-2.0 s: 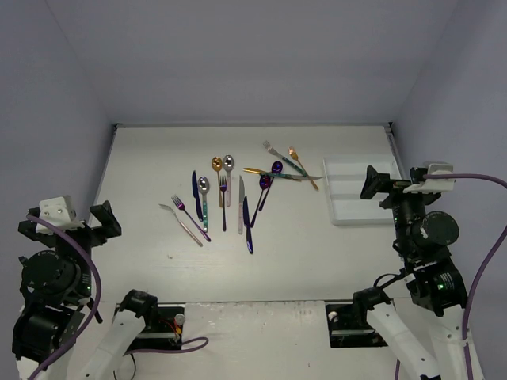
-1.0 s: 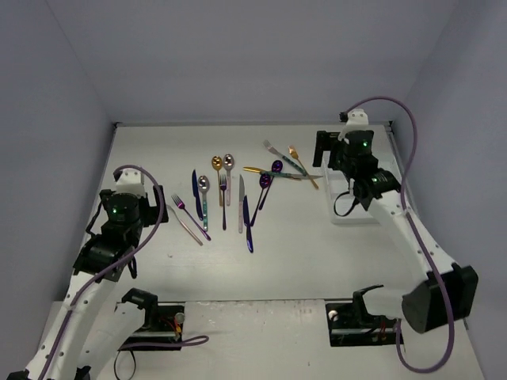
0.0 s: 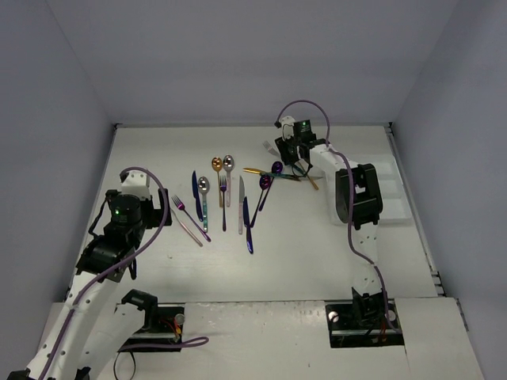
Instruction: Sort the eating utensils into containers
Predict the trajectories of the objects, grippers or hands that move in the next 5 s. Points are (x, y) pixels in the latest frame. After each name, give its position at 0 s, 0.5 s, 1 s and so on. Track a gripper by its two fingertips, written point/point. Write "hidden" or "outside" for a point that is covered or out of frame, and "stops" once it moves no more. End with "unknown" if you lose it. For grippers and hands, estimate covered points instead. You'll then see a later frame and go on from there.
silver fork with green handle: (286, 158) (284, 158) (293, 134) (335, 139) (357, 149) (356, 160) (353, 165) stops
robot's right gripper: (283, 159)/(289, 156) (282, 160)/(282, 160) (285, 138)/(286, 137) (337, 127)/(338, 127) (360, 144)/(360, 145) (357, 161)/(357, 162) (352, 155)/(355, 167) (311, 141)/(325, 145) (297, 155)/(308, 154) (297, 164)/(305, 163) (295, 163)/(295, 163)

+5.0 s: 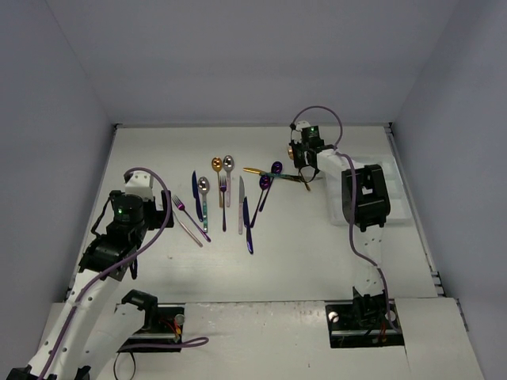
gold fork: (298, 167) (302, 142) (346, 144) (351, 155) (355, 164) (357, 171) stops
silver fork with pink handle: (181, 224) (181, 224) (181, 224) (181, 224) (181, 224) (181, 224) (181, 224) (181, 224) (181, 224) (179, 222) (184, 195)
robot's left gripper: (138, 206)/(168, 206) (137, 206)/(167, 206) (137, 206)/(167, 206) (137, 206)/(167, 206) (137, 206)/(167, 206) (137, 206)/(167, 206) (147, 215)/(174, 208) (163, 227)/(181, 217) (176, 226)/(184, 221) (178, 221)/(178, 220) (184, 191)/(184, 190)
robot's right gripper: (295, 163)/(295, 163) (298, 143)/(298, 143) (355, 140)/(355, 140) (360, 154)/(360, 154) (366, 163)/(366, 163) (365, 158)/(367, 168) (337, 130)/(350, 142) (319, 161)/(336, 169) (311, 178)/(328, 183) (287, 190)/(305, 190) (224, 221)/(240, 206)

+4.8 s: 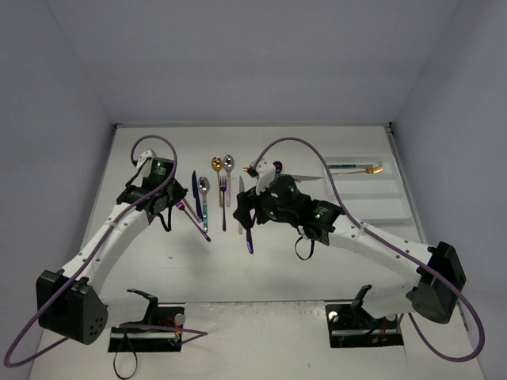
silver fork with pink handle: (182, 198) (187, 191) (191, 185) (192, 185) (197, 178) (216, 167) (286, 153) (354, 157) (352, 168) stops
robot's left gripper: (180, 193)/(181, 192) (192, 189)/(193, 189) (193, 188)/(194, 188) (194, 185)/(195, 184) (200, 179)/(200, 179) (196, 181)/(211, 175) (158, 184)/(184, 177) (138, 200)/(166, 194) (129, 201)/(158, 193) (138, 203)/(166, 196) (161, 209)/(185, 199)
robot's right gripper: (236, 214)/(252, 203) (209, 226)/(221, 211) (203, 216)/(213, 206) (204, 206)/(215, 198) (207, 202)/(213, 198) (219, 197)/(220, 196) (286, 165)/(288, 165) (346, 167)/(347, 168) (343, 164)/(343, 165) (338, 152)/(343, 167) (330, 143)/(343, 156)

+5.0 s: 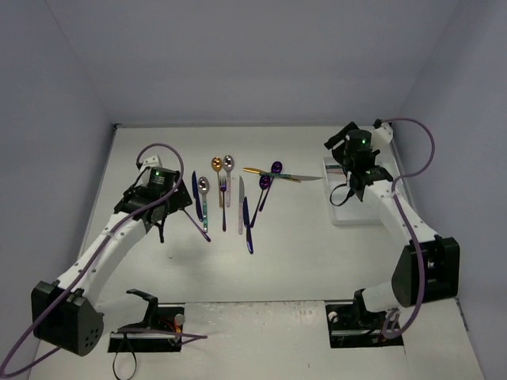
iridescent purple fork: (191, 218) (191, 218) (191, 218) (188, 217) (193, 204) (213, 194) (222, 192) (262, 171) (338, 154) (350, 155) (339, 147)
robot's left gripper: (159, 208)/(183, 199) (176, 218)/(195, 208) (181, 221)/(190, 216) (184, 215)/(184, 215) (187, 197)/(187, 197) (211, 184)/(211, 184) (218, 182)/(218, 182) (194, 189)/(220, 184) (137, 193)/(167, 187) (139, 198)/(168, 194) (140, 198)/(169, 194)
robot's right gripper: (332, 141)/(345, 154) (319, 172)/(337, 180) (313, 181)/(332, 186) (306, 185)/(327, 187) (251, 204)/(271, 195) (218, 213)/(231, 204) (222, 205)/(222, 205) (239, 195)/(239, 195) (330, 161)/(330, 161) (341, 162)/(342, 163) (343, 159)/(343, 159)

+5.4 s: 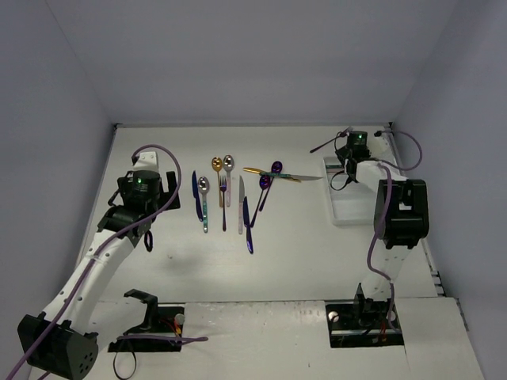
iridescent purple fork: (330, 140) (330, 140) (330, 140) (330, 140) (323, 139) (311, 146) (301, 162) (297, 177) (298, 177) (299, 169) (302, 147)
silver knife with green handle: (291, 176) (291, 176) (291, 176) (291, 176) (291, 176) (291, 176) (290, 179) (287, 184) stops
robot's right gripper: (342, 154)/(345, 159) (333, 130)/(344, 137) (329, 132)/(339, 138) (326, 137)/(333, 141) (316, 139)/(318, 139) (305, 144)/(305, 144) (300, 172)/(300, 172) (297, 186)/(299, 186) (298, 179)/(300, 179) (298, 173)/(298, 173) (298, 144)/(298, 144)

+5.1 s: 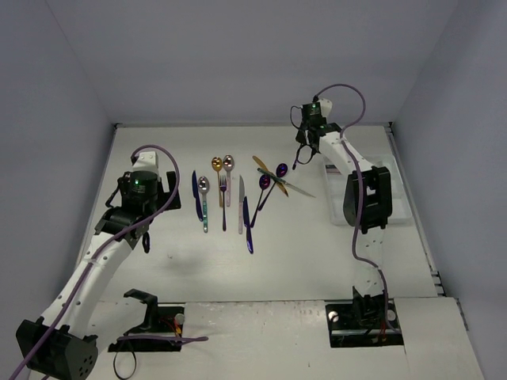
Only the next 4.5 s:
iridescent purple fork: (303, 142) (349, 153) (362, 161) (360, 165) stops
robot's left gripper: (144, 198)/(173, 194) (144, 198)/(173, 194) (144, 198)/(173, 194) (144, 198)/(173, 194) (171, 200)/(197, 198) (210, 200)/(228, 201) (223, 193)/(227, 194) (224, 197)/(225, 197) (225, 197)/(226, 197) (228, 199)/(229, 199)
robot's right gripper: (303, 140)/(303, 140) (352, 149)/(352, 149) (369, 160)/(369, 160) (359, 155)/(363, 169) (339, 145)/(359, 162) (338, 172)/(361, 185) (331, 183)/(354, 194) (330, 186)/(352, 196) stops

